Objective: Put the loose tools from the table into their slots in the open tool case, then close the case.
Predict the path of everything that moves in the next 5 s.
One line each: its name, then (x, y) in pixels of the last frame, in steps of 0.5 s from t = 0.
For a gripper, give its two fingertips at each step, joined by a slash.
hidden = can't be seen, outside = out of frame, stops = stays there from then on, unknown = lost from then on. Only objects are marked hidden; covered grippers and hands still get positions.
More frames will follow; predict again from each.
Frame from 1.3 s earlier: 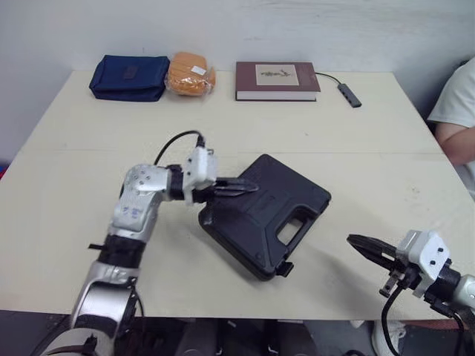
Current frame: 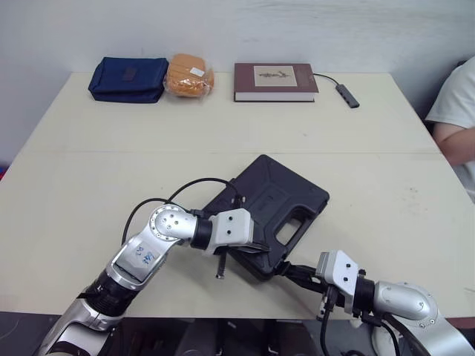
black plastic tool case: (264, 214) (260, 214) (258, 214) (253, 215) (261, 214) stops
left gripper: (269, 247)/(269, 250) (269, 248)/(269, 251) (270, 248)/(269, 251) (267, 248)/(266, 251) (251, 235)/(250, 238) (253, 236)/(252, 240) (260, 242)/(260, 245) (266, 247)/(265, 250) (265, 247)/(264, 250) (247, 228)/(248, 234) (230, 209)/(231, 217)
right gripper: (281, 267)/(280, 270) (279, 266)/(278, 269) (277, 267)/(276, 270) (272, 266)/(271, 269) (298, 276)/(297, 280) (295, 276)/(295, 280) (283, 273)/(283, 276) (274, 270)/(273, 273) (273, 268)/(272, 271) (298, 260)/(296, 265) (322, 252)/(321, 258)

